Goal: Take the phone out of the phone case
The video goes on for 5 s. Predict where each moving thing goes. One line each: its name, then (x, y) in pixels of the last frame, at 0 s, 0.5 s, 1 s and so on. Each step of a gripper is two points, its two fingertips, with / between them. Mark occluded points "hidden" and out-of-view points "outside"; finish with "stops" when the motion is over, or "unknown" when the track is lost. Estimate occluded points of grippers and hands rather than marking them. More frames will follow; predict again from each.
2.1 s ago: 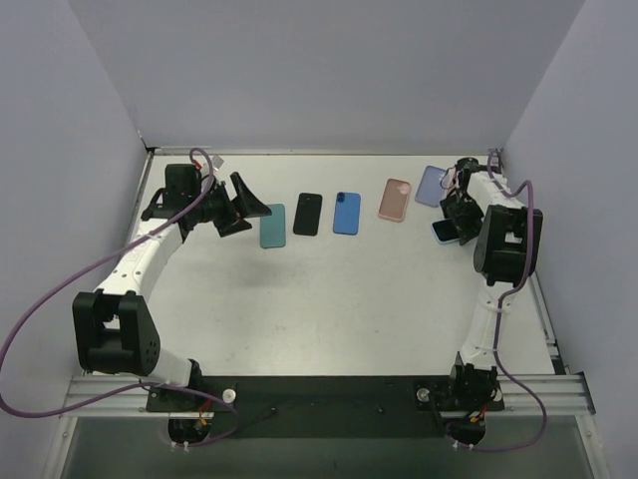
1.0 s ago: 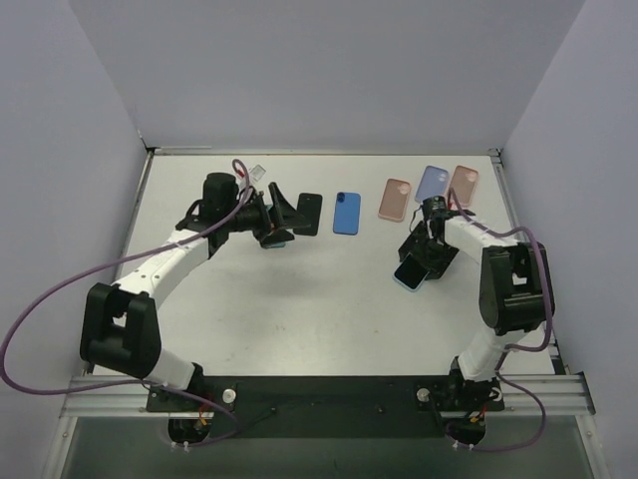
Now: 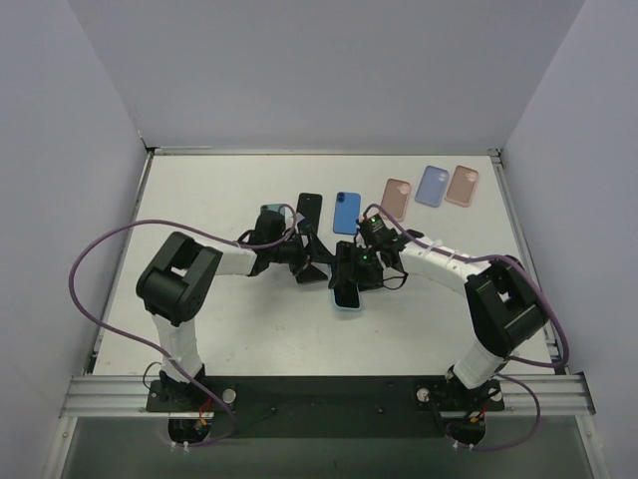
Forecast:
purple phone: (346, 285) (343, 286) (336, 263) (324, 227) (320, 222) (309, 207) (289, 167) (273, 110) (265, 92) (275, 105) (284, 126)
light blue phone case: (346, 285) (343, 286) (336, 263) (324, 227) (320, 222) (309, 207) (289, 167) (273, 110) (265, 92) (275, 105) (284, 126)
robot's left gripper: (327, 277)/(340, 262) (336, 279)/(341, 274) (338, 260)/(339, 257) (320, 222)/(320, 218) (318, 217)/(317, 214) (307, 202)/(306, 198) (283, 161)/(281, 158) (266, 100)/(263, 98) (254, 83)/(251, 81) (262, 91)/(258, 89) (278, 117)/(275, 115)
robot's right gripper: (332, 286)/(352, 289) (327, 289)/(347, 291) (331, 267)/(360, 270) (349, 243)/(357, 250) (339, 234)/(339, 235) (331, 214)/(331, 216) (316, 170)/(315, 172) (309, 110)/(307, 112) (301, 89)/(297, 91) (308, 110)/(306, 112) (317, 140)/(317, 141)

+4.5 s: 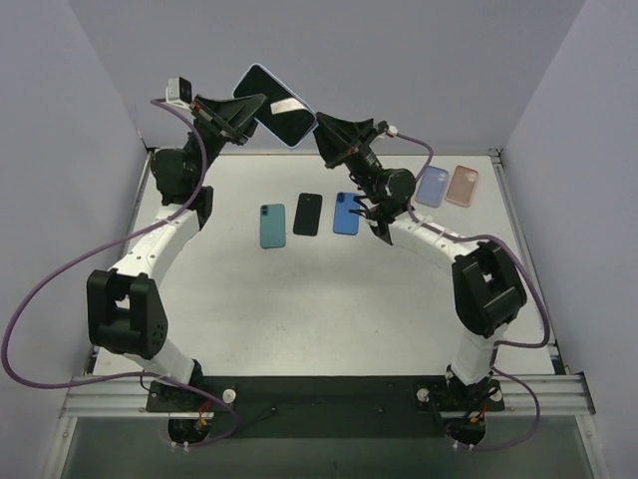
purple phone: (275, 106) (285, 127) (295, 148) (311, 176) (344, 206) (393, 231) (378, 266) (357, 273) (348, 275) stops
light blue phone case: (275, 106) (285, 127) (295, 148) (311, 177) (346, 207) (396, 232) (381, 267) (363, 276) (355, 278) stops
robot's left gripper: (265, 94)/(262, 92) (279, 121)/(276, 118) (294, 138)/(292, 135) (306, 157)/(304, 154) (338, 228)/(338, 213) (327, 236)/(335, 225) (320, 246)/(334, 234) (311, 262)/(325, 252) (321, 279)/(334, 271) (332, 284)/(344, 278) (343, 282)/(349, 280)
robot's right gripper: (311, 117)/(309, 118) (318, 143)/(318, 144) (313, 169)/(314, 171) (310, 194)/(310, 194) (356, 227)/(357, 227) (401, 234)/(402, 234) (381, 269)/(383, 269) (359, 281)/(360, 280) (348, 283)/(349, 283) stops

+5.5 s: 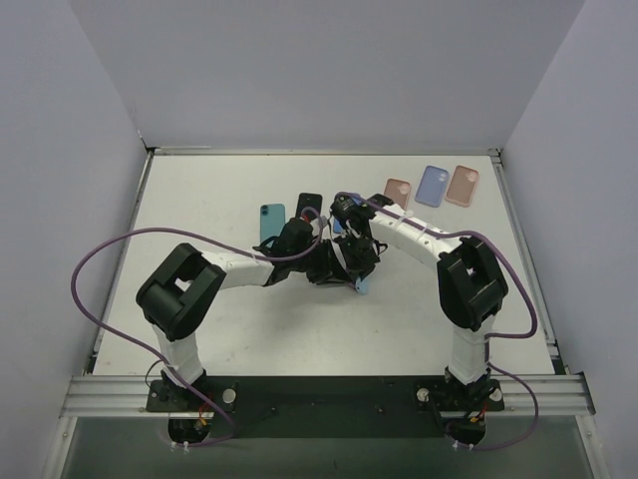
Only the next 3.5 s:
purple phone: (350, 271) (350, 270) (348, 267) (337, 250) (276, 225) (231, 229) (230, 236) (232, 242)
light blue phone case: (359, 272) (359, 272) (358, 270) (365, 254) (382, 232) (416, 240) (417, 263) (418, 263)
robot's left gripper: (345, 281)/(351, 279) (347, 281)/(350, 280) (349, 281)/(350, 281) (336, 268)/(338, 267) (268, 237)/(269, 236) (234, 244)/(235, 242) (230, 252)/(235, 245) (210, 261)/(231, 241)
robot's right gripper: (353, 281)/(354, 281) (352, 281)/(353, 281) (349, 282)/(350, 282) (364, 265)/(365, 265) (382, 250)/(384, 250) (412, 254)/(413, 255) (410, 264)/(422, 284) (437, 259)/(459, 285)

